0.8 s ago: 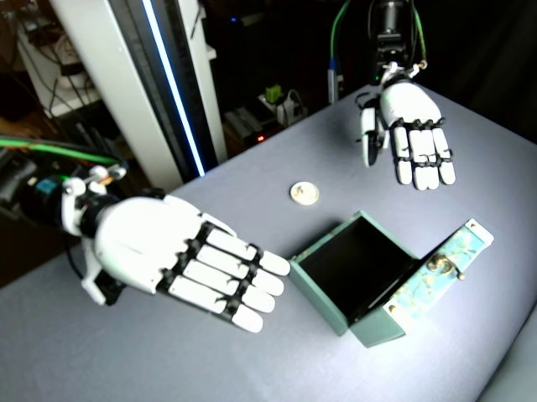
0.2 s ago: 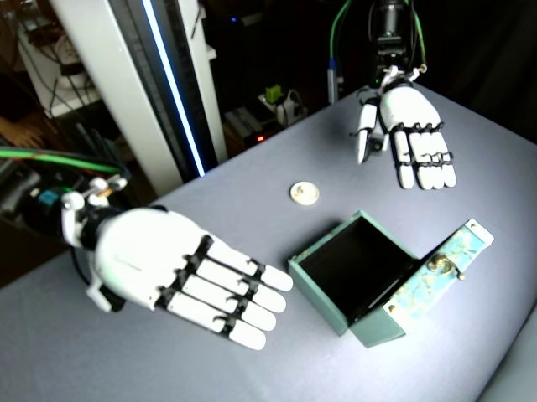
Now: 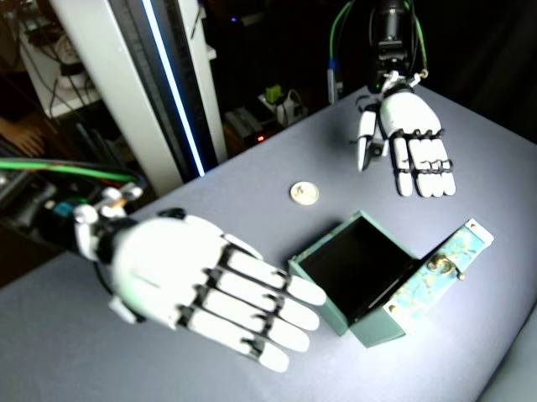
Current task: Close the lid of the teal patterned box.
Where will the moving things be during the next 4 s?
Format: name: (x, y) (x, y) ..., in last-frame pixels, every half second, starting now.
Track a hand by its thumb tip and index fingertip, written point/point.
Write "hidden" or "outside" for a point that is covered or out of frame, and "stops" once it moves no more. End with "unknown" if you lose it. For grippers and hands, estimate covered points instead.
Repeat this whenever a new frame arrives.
teal patterned box with hinged lid: (386, 277) (386, 277) (386, 277) (383, 273) (378, 266) (373, 260) (369, 257) (365, 257) (363, 257)
left white robot hand: (259, 256)/(321, 297) (319, 252)/(405, 300) (364, 250)/(465, 310) (376, 253)/(449, 310) (365, 240)/(419, 288) (349, 217)/(408, 255) (329, 205)/(378, 238) (309, 194)/(364, 230) (273, 172)/(330, 210)
right white robot hand: (361, 168)/(405, 193) (357, 175)/(400, 203) (354, 181)/(397, 211) (353, 184)/(394, 215) (353, 185)/(392, 216) (352, 184)/(392, 215) (346, 180)/(384, 209) (344, 167)/(371, 194) (349, 145)/(385, 166)

